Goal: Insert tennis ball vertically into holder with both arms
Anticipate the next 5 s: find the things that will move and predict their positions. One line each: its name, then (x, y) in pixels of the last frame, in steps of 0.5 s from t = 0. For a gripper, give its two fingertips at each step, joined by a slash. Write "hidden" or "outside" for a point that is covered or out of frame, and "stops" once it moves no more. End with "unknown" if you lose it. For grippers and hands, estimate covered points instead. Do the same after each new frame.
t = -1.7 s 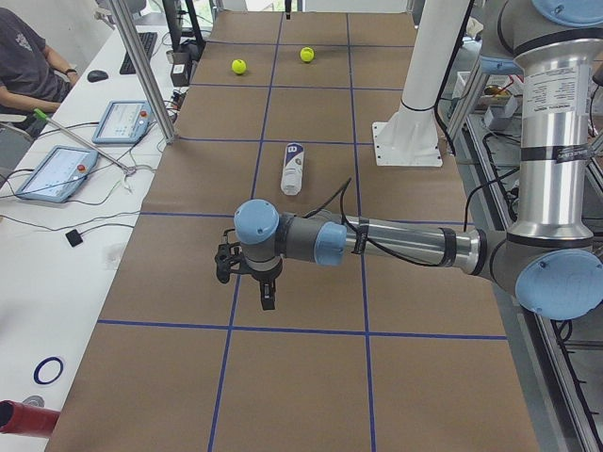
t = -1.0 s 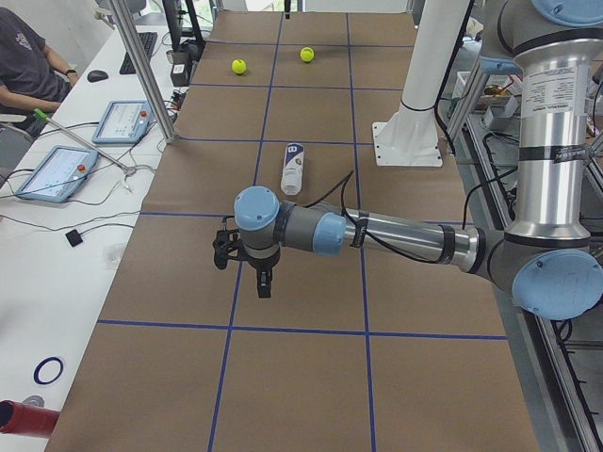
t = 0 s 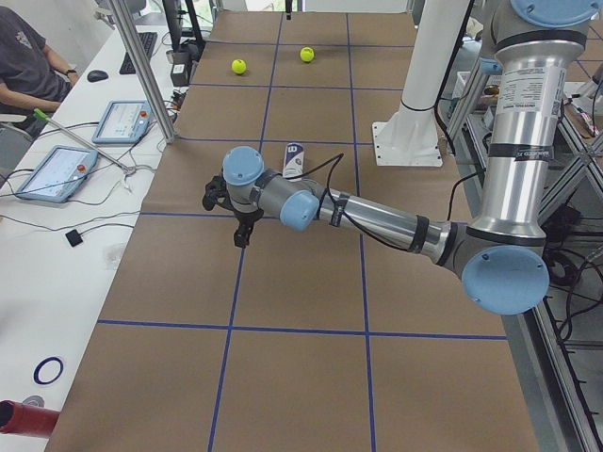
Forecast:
robot's left gripper: (246, 242)/(257, 215) (243, 190)/(260, 169) (259, 149)/(280, 136) (264, 137)/(288, 134) (268, 130)/(291, 131) (274, 134)/(296, 138) (281, 138)/(302, 142) (284, 141)/(305, 144) (284, 146)/(305, 149) stops

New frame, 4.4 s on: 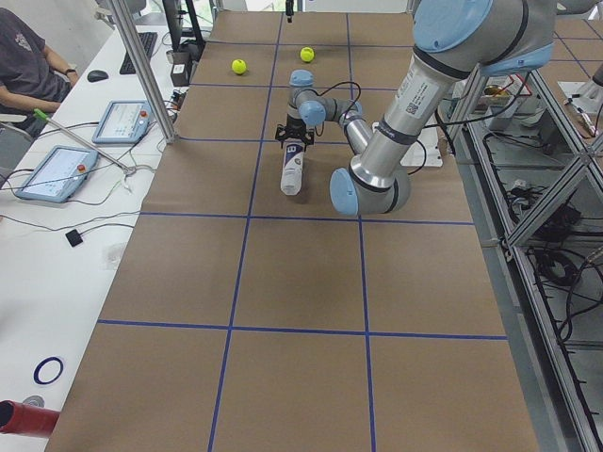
clear tennis ball can: (293, 169) (293, 169) (293, 169) (293, 169) (293, 169) (293, 168) (293, 167) (292, 159) (286, 136) (282, 116) (282, 115)
robot's left gripper: (283, 148)/(304, 151) (284, 149)/(304, 152) (284, 150)/(304, 153) (284, 151)/(305, 154) (285, 152)/(305, 155) (285, 152)/(306, 155) (286, 151)/(304, 154) (285, 142)/(302, 145) (276, 114)/(293, 117) (270, 88)/(287, 88) (269, 89)/(286, 86)

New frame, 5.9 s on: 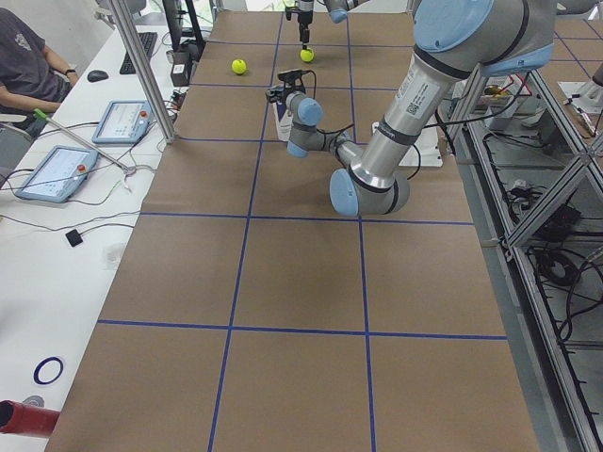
yellow tennis ball: (307, 55) (307, 55) (307, 55) (304, 55) (297, 57) (289, 60) (280, 63) (282, 69) (284, 76) (287, 83) (291, 89)
robot's left gripper: (271, 90)/(287, 87) (270, 91)/(287, 87) (270, 91)/(287, 87) (271, 91)/(288, 88) (275, 88)/(292, 84) (281, 88)/(298, 83) (280, 91)/(297, 86) (282, 99)/(299, 96) stops
robot's right gripper: (306, 50)/(303, 42) (308, 55)/(305, 47) (309, 58)/(306, 50) (308, 59)/(306, 53) (302, 60)/(300, 55) (288, 63)/(288, 59) (279, 66)/(282, 63) (279, 73)/(283, 71) (281, 82)/(286, 79) (284, 88)/(289, 85) (288, 93)/(293, 90)

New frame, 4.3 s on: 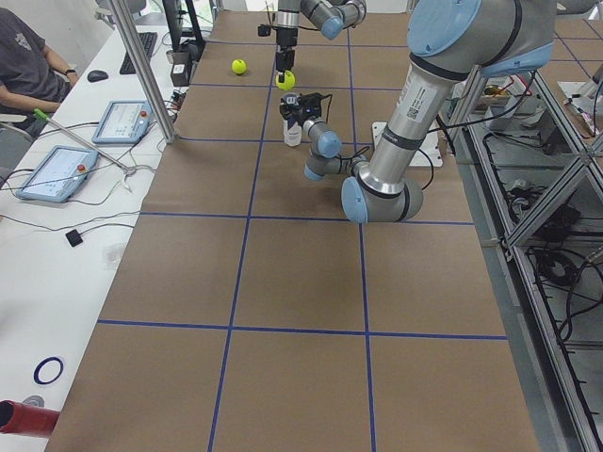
yellow tennis ball: (285, 80) (290, 87) (292, 90) (292, 103) (292, 121) (292, 137) stops
robot's right gripper: (282, 84)/(288, 81) (287, 92)/(292, 89) (289, 94)/(294, 91) (289, 95)/(294, 92) (288, 95)/(294, 91) (288, 95)/(294, 91) (288, 94)/(294, 90) (275, 82)/(283, 77) (264, 69)/(271, 63) (257, 66)/(262, 58) (253, 63)/(257, 53)

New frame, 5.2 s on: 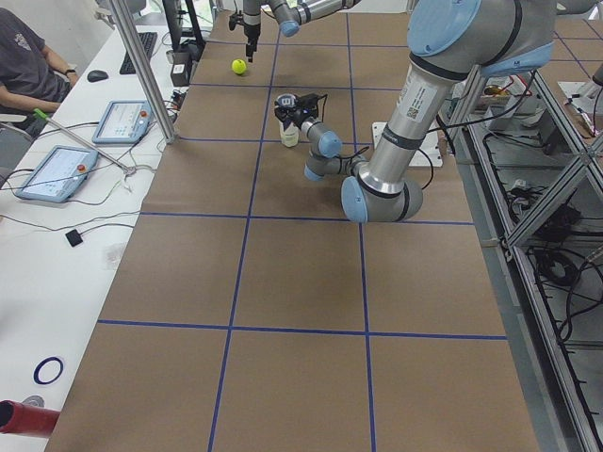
yellow tennis ball: (239, 67) (239, 67) (239, 66) (240, 63) (240, 60) (248, 61) (267, 68) (284, 75) (284, 81) (284, 86) (284, 94)
robot's right gripper: (252, 62)/(256, 52) (244, 65)/(249, 55) (242, 71)/(247, 61) (242, 71)/(246, 63) (239, 68)/(242, 61) (258, 62)/(262, 57) (286, 69)/(292, 66) (286, 79)/(293, 76) (288, 87)/(294, 84) (287, 91)/(294, 88) (287, 93)/(293, 90)

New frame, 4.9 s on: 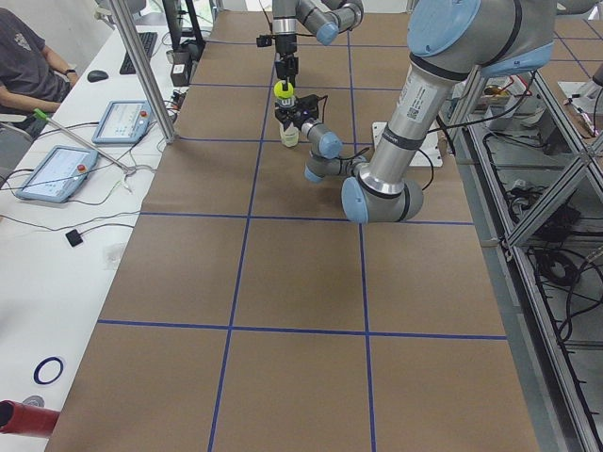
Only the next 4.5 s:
yellow tennis ball: (284, 90) (286, 106) (288, 122) (289, 127) stops
robot's left gripper: (277, 104)/(295, 98) (277, 103)/(295, 98) (276, 103)/(294, 98) (277, 101)/(295, 95) (277, 90)/(298, 82) (262, 103)/(281, 92) (237, 153)/(253, 136) (211, 204)/(225, 184) (193, 244)/(204, 219) (196, 265)/(205, 237)
robot's right gripper: (287, 92)/(293, 89) (287, 94)/(294, 91) (288, 94)/(297, 89) (284, 89)/(294, 85) (276, 79)/(287, 75) (271, 67)/(281, 64) (267, 57)/(275, 53) (264, 48)/(269, 42) (260, 41)/(264, 33) (266, 33)/(268, 25)

